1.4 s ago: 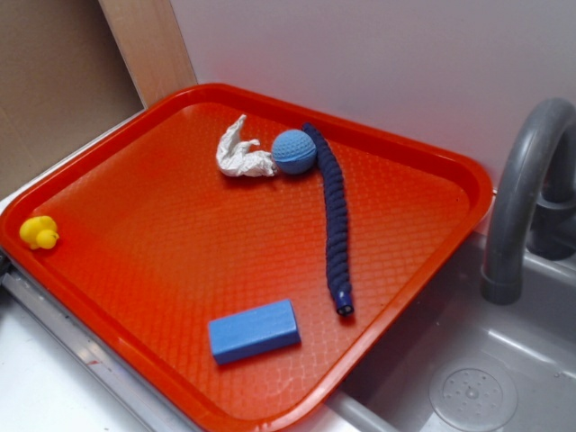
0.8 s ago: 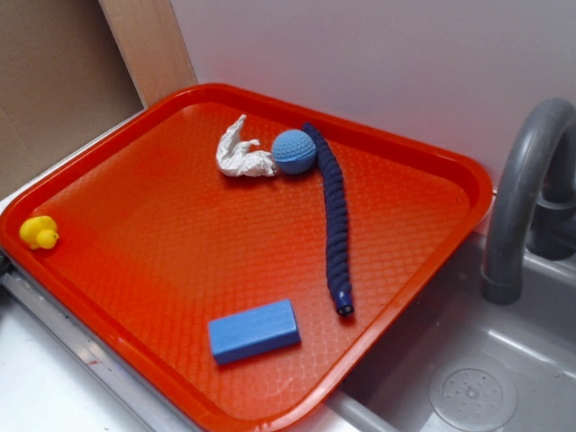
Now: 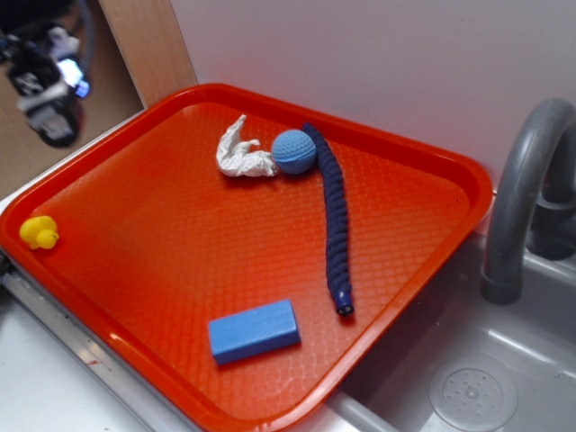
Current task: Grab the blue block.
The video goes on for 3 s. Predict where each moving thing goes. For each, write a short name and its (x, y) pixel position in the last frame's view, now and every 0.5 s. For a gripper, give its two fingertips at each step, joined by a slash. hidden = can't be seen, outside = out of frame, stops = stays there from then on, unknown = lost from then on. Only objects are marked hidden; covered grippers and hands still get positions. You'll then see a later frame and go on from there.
blue rectangular block: (255, 331) (255, 331) (255, 331) (258, 340) (252, 347) (160, 247) (95, 107)
black robot gripper: (63, 139)/(72, 97) (133, 254)/(146, 201) (200, 353)/(213, 287) (239, 394)/(240, 323) (245, 392)/(233, 337) (158, 295)/(140, 246) (102, 142)/(68, 119)

